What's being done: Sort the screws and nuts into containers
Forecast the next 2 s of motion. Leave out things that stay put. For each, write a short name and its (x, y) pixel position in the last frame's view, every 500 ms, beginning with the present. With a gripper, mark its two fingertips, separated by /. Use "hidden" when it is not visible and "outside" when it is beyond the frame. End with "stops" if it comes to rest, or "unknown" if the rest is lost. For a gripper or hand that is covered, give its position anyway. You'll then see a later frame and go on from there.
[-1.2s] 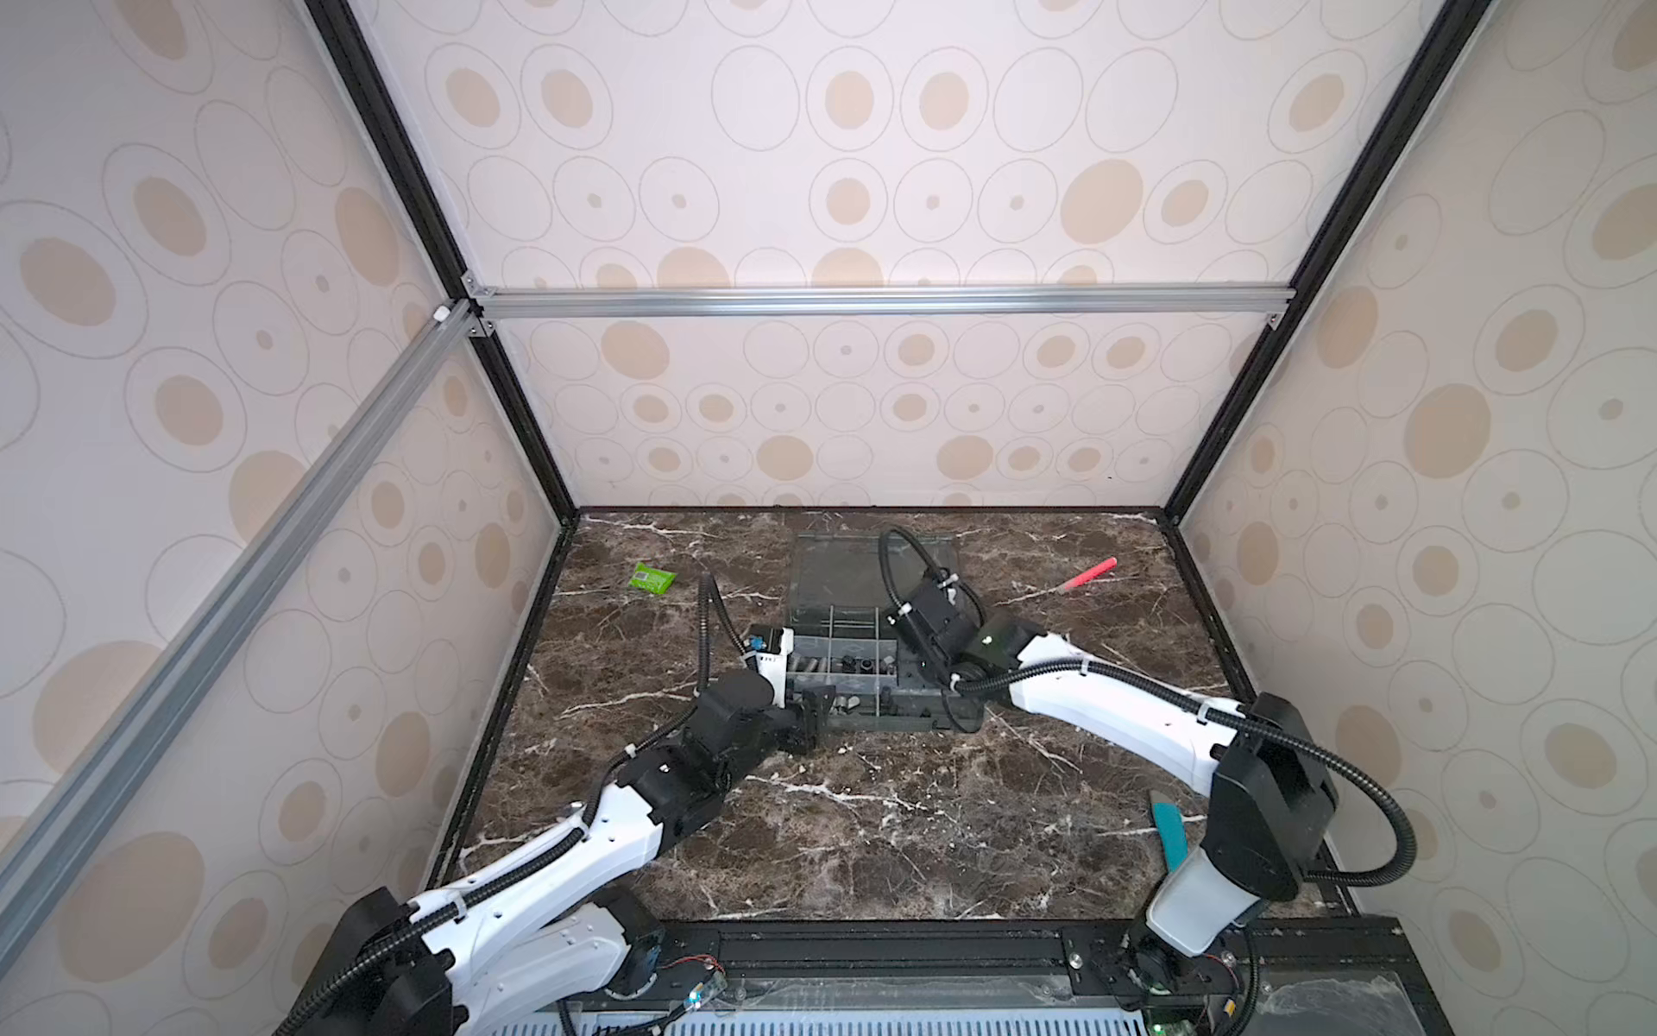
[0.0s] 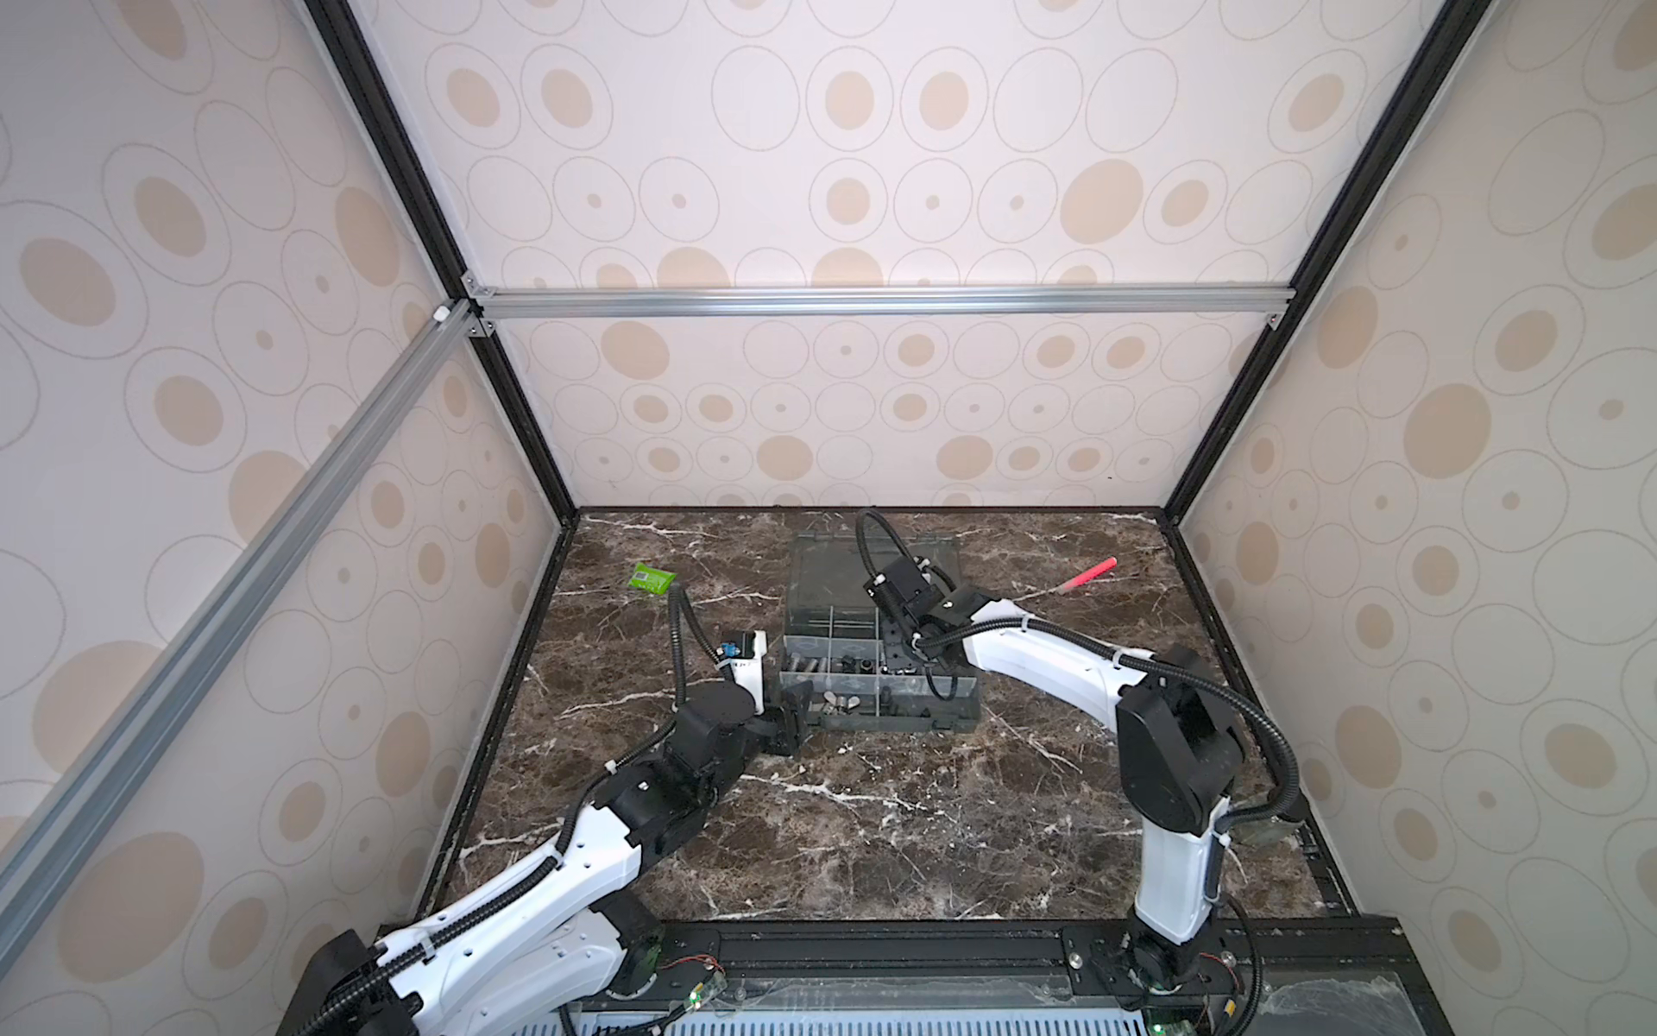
robot's left gripper: (768, 682)/(810, 685) (657, 638)/(733, 629) (613, 676)/(680, 663) (602, 665)/(670, 651) (609, 656)/(677, 645)
robot's right gripper: (898, 647)/(927, 645) (975, 578)/(1029, 579) (1070, 656)/(1142, 666) (1078, 649)/(1143, 661) (1066, 647)/(1130, 656)

